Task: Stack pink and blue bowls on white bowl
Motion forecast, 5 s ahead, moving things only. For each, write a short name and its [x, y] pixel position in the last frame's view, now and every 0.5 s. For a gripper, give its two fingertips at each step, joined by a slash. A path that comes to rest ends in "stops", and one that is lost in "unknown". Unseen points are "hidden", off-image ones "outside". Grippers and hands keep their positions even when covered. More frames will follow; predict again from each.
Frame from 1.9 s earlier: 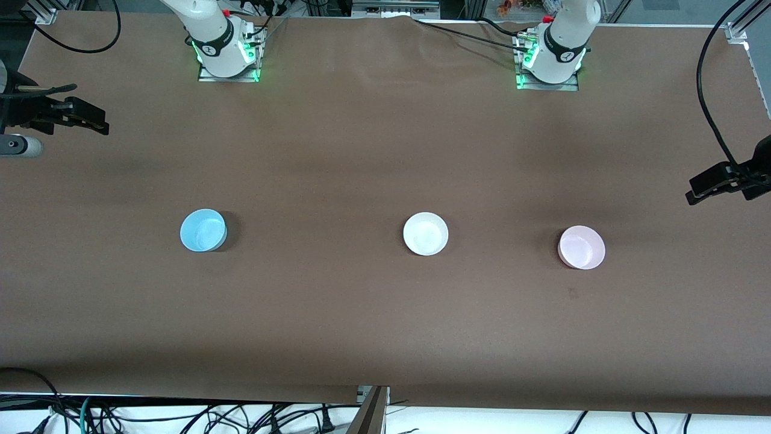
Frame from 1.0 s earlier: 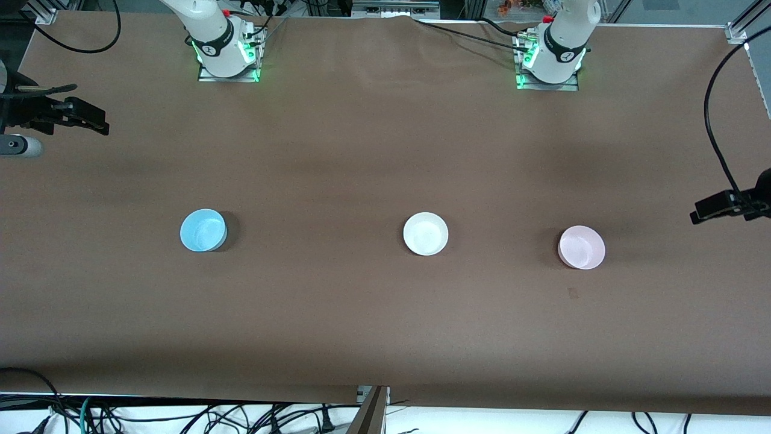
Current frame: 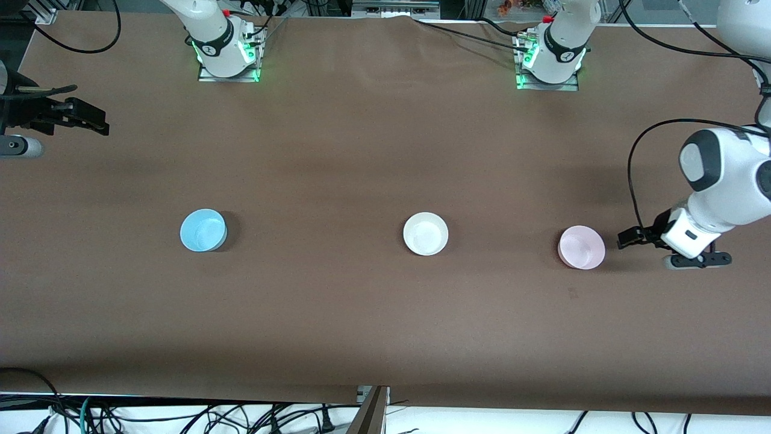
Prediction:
pink bowl: [582, 247] [582, 247] [582, 247] [582, 247] [582, 247] [581, 244] [581, 242] [582, 248] [563, 254] [511, 243] [463, 230]
robot's left gripper: [620, 246]/[654, 244] [602, 240]/[633, 238] [595, 239]/[622, 237] [593, 241]/[614, 239] [596, 241]/[608, 240] [599, 241]/[605, 241] [601, 242]/[602, 242] [606, 249]/[607, 249] [585, 252]/[586, 251] [526, 238]/[527, 237] [481, 221]/[481, 221]
robot's right gripper: [54, 130]/[104, 131] [54, 130]/[104, 131] [74, 159]/[121, 159] [110, 203]/[151, 203] [138, 227]/[174, 227] [146, 239]/[176, 237] [161, 246]/[187, 240] [169, 245]/[189, 239] [177, 243]/[189, 240] [179, 241]/[188, 238] [185, 239]/[185, 239]

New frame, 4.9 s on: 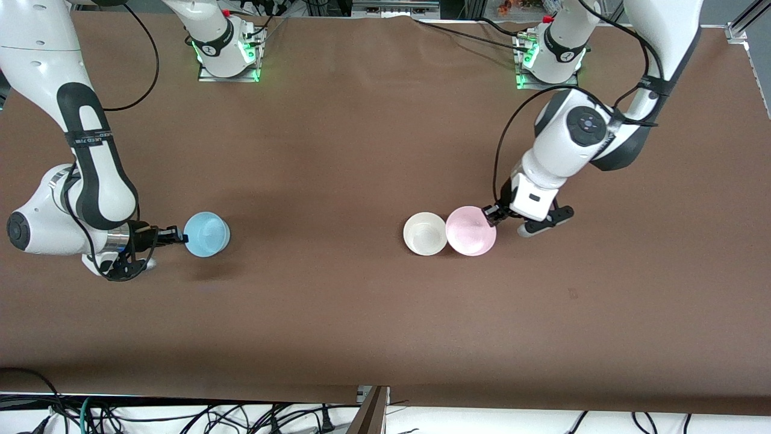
pink bowl: [471, 230] [443, 229] [429, 225] [429, 225] [429, 231] stops
blue bowl: [206, 234] [210, 231] [245, 227] [275, 228] [302, 229] [318, 231] [335, 230] [353, 229] [374, 228] [400, 227] [420, 227]
robot's left gripper: [489, 224]/[490, 223] [461, 220]/[462, 219] [447, 215]/[448, 215] [446, 216]/[447, 215] [446, 221]/[447, 221] [444, 225]/[448, 223] [443, 235]/[454, 227] [473, 246]/[473, 246] [579, 243]/[580, 243] [715, 236]/[717, 235] [719, 234]/[724, 233]
robot's right gripper: [184, 239]/[185, 239] [188, 238]/[188, 238] [222, 233]/[222, 233] [253, 231]/[254, 231] [279, 230]/[280, 230] [295, 231]/[295, 231] [306, 229]/[306, 229] [319, 228]/[320, 228] [352, 223]/[353, 223] [380, 221]/[380, 221] [398, 222]/[398, 222]

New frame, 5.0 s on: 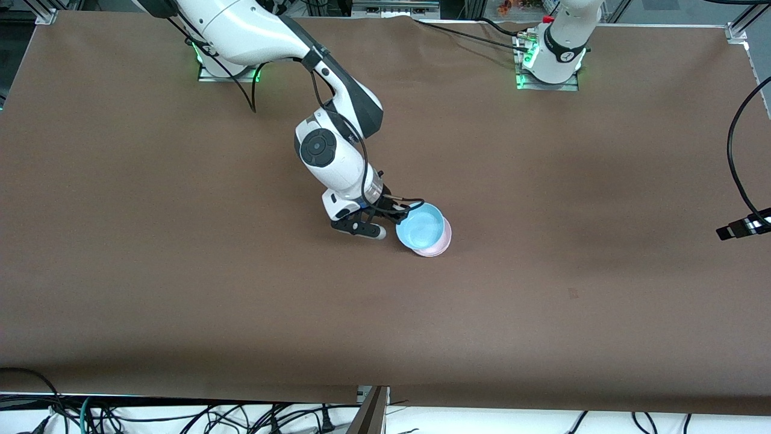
robot's right gripper: [398, 222]/[398, 222] [406, 226]/[407, 226] [407, 229]/[408, 229] [405, 230]/[406, 230] [405, 230]/[405, 230] [405, 231]/[406, 231] [407, 229]/[407, 229] [399, 227]/[414, 229] [351, 234]/[385, 237] [237, 222]/[278, 217] [119, 170]/[166, 169]

